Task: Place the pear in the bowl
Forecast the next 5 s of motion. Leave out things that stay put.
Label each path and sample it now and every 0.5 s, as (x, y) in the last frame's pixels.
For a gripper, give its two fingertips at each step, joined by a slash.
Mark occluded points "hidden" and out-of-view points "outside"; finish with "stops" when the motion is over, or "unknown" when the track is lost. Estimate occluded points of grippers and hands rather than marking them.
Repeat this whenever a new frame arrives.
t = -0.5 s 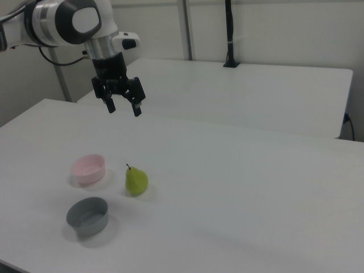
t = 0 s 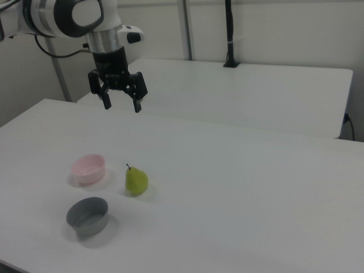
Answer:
green pear: (136, 181) (136, 181) (136, 181) (136, 181) (138, 181) (139, 181) (140, 181) (137, 164) (128, 147) (106, 142) (91, 156)
gripper: (138, 111)/(110, 108) (137, 113)/(109, 109) (148, 130)/(121, 126) (156, 154)/(130, 152) (151, 173)/(126, 172) (151, 179)/(126, 179) (149, 185)/(130, 186) (151, 166)/(132, 167) (140, 153)/(121, 154) (111, 142)/(94, 143) (91, 157)/(74, 158)

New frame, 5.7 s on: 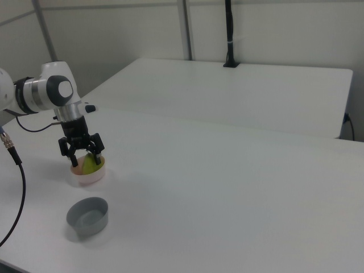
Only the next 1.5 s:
gripper: (98, 164)/(77, 166) (100, 148)/(79, 150) (120, 122)/(97, 121) (131, 119)/(106, 115)

